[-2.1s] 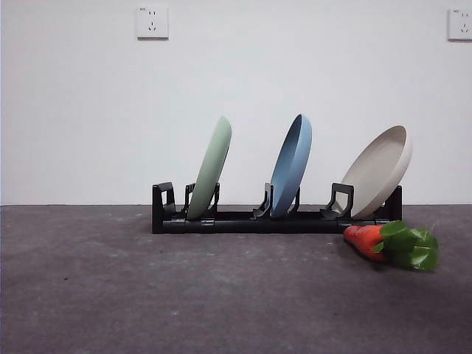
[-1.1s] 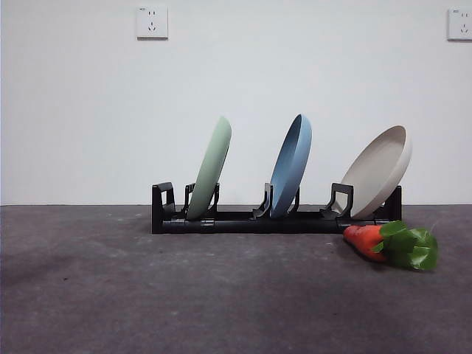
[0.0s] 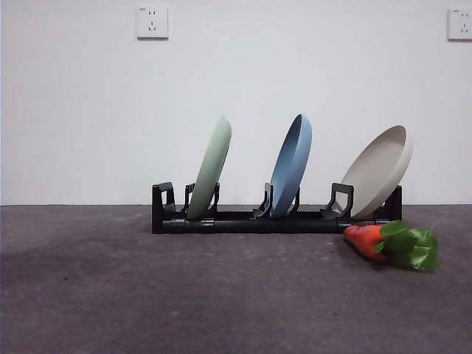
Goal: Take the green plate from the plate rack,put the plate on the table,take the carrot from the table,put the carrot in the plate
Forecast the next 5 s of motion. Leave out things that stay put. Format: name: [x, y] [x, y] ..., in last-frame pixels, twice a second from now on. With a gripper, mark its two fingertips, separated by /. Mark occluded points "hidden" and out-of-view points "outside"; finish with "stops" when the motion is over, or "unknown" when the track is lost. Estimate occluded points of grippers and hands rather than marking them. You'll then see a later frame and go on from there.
green plate: [209, 168] [209, 168] [209, 168] [209, 168] [209, 168] [211, 166] [212, 137] [187, 69] [216, 168] [229, 241] [229, 257]
left gripper: outside outside [174, 53]/[218, 30] [195, 130]/[237, 121] [215, 142]/[223, 141] [220, 139]/[226, 140] [219, 104]/[225, 104] [208, 24]/[214, 27] [240, 152]/[244, 158] [254, 247]/[257, 255] [251, 184]/[274, 191]

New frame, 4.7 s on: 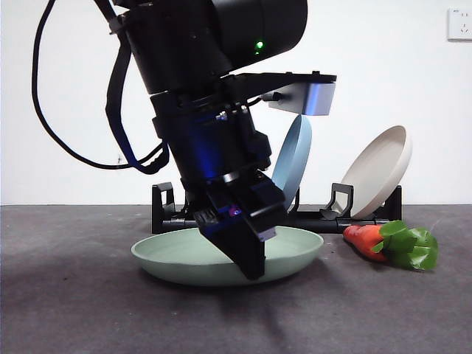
orange carrot with green leaves: [392, 245] [392, 245] [392, 245] [391, 246] [368, 205] [322, 178] [247, 238] [251, 249] stops
left gripper: [254, 269]/[257, 279] [249, 129]/[284, 135] outside outside outside outside outside outside outside outside outside
right gripper: outside [396, 60]/[463, 103] [357, 178]/[424, 193] [358, 236]/[395, 227] [339, 199]/[369, 188] [294, 170]/[325, 160] [214, 231]/[251, 220] [220, 192]/[278, 196] [226, 103]/[308, 134] outside outside

